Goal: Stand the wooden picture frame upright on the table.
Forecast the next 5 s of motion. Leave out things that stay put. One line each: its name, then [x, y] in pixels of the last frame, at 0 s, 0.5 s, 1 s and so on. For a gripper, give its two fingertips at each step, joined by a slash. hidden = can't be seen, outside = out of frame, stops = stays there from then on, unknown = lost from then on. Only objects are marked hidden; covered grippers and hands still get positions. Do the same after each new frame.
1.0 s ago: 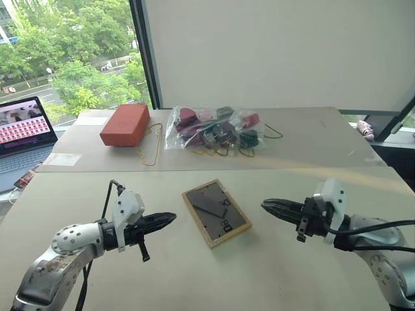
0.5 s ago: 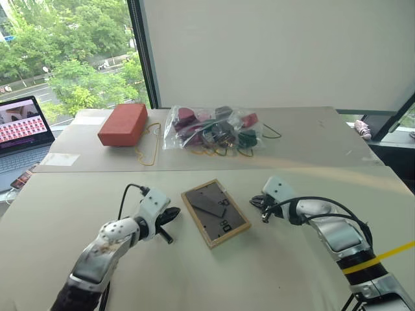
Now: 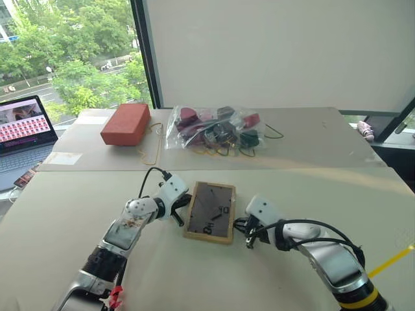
wooden picture frame: [210, 213] [210, 213] [206, 210] [203, 207] [202, 207] [205, 207] [208, 208] [206, 207] [207, 208] [214, 190] [224, 160]
left gripper: [191, 196]/[192, 198] [160, 203]/[162, 211] [189, 205]/[183, 221] [203, 213]/[197, 226] [204, 215]/[199, 227] [207, 216]/[201, 227] [211, 217]/[205, 228] [209, 216]/[203, 228] [210, 216]/[205, 228] [190, 208]/[193, 222] [156, 195]/[172, 213]
right gripper: [234, 222]/[233, 225] [248, 213]/[246, 216] [232, 218]/[231, 221] [242, 211]/[241, 213] [223, 186]/[221, 186] [200, 198]/[197, 196] [208, 202]/[206, 198] [243, 209]/[242, 234] [223, 207]/[226, 236] [223, 196]/[226, 205] [233, 174]/[234, 159]

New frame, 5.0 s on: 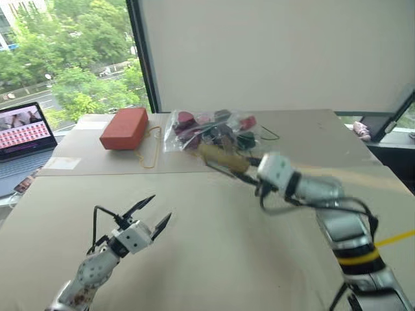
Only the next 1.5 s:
wooden picture frame: [224, 160] [224, 179] stops
left gripper: [156, 195]/[172, 213] [159, 200]/[176, 218] [162, 201]/[179, 219] [145, 205]/[165, 213]
right gripper: [233, 174]/[234, 159] [236, 174]/[233, 169] [237, 179]/[233, 175] [272, 189]/[254, 197]

